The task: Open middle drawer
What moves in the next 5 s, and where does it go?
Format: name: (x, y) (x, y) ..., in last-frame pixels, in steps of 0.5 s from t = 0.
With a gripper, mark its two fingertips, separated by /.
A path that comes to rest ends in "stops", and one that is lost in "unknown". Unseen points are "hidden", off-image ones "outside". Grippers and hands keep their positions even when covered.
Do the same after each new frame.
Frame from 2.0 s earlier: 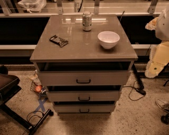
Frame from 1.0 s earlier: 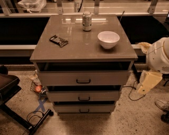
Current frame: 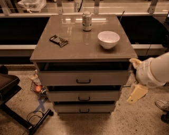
robot gripper: (130, 60)/(129, 102) (126, 69)/(123, 108) (121, 78)/(117, 114) (117, 85)/(112, 118) (111, 88)/(108, 120) (108, 89)/(105, 118) (106, 89)/(104, 116) (106, 87)/(103, 113) (107, 86)/(103, 110) (106, 89)/(103, 107) (107, 98)/(105, 108)

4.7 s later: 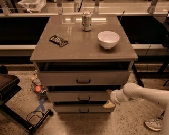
robot gripper: (106, 90)/(104, 106) (107, 102)/(106, 108) (107, 107)/(107, 110) (106, 103)/(105, 108) (105, 93)/(103, 107) (106, 87)/(104, 114) (105, 86)/(103, 114) (103, 88)/(101, 112) (102, 89)/(99, 108) (102, 90)/(99, 104) (102, 90)/(99, 102)

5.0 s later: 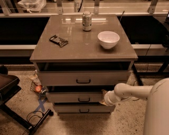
grey drawer with black handle: (84, 94) (84, 94) (84, 94) (84, 94) (84, 95) (84, 97) (84, 98) (84, 98) (84, 99) (84, 100) (84, 102)
robot gripper: (102, 90)/(99, 102) (102, 90)/(99, 102) (101, 90)/(100, 102) (101, 91)/(100, 102) (101, 91)/(100, 102) (100, 96)/(100, 102) (100, 97)/(100, 103) (100, 98)/(100, 104) (101, 99)/(100, 105) (101, 103)/(101, 109) (101, 106)/(101, 112)

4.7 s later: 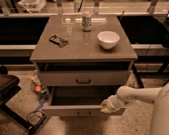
grey drawer with black handle: (84, 101) (84, 102) (84, 103) stops
robot gripper: (101, 105)/(101, 110) (101, 106)/(101, 112) (101, 109)/(101, 114) (101, 111)/(102, 117) (101, 112)/(102, 118) (103, 107)/(102, 123) (104, 100)/(104, 128) (104, 98)/(104, 124) (102, 95)/(102, 108) (102, 93)/(101, 96) (101, 93)/(101, 97)

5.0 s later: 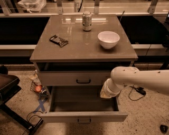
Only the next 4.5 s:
grey drawer with black handle: (84, 104) (84, 104) (84, 104) (84, 104) (84, 105) (84, 107) (84, 109) (84, 110) (84, 112) (84, 115)
robot gripper: (101, 93)/(101, 97) (99, 98)/(98, 101) (96, 102)/(95, 105) (94, 105)/(93, 108) (94, 108)/(94, 111) (95, 112)/(96, 115) (97, 115)/(97, 118) (97, 117)/(98, 119) (98, 113)/(99, 123) (98, 107)/(101, 130)

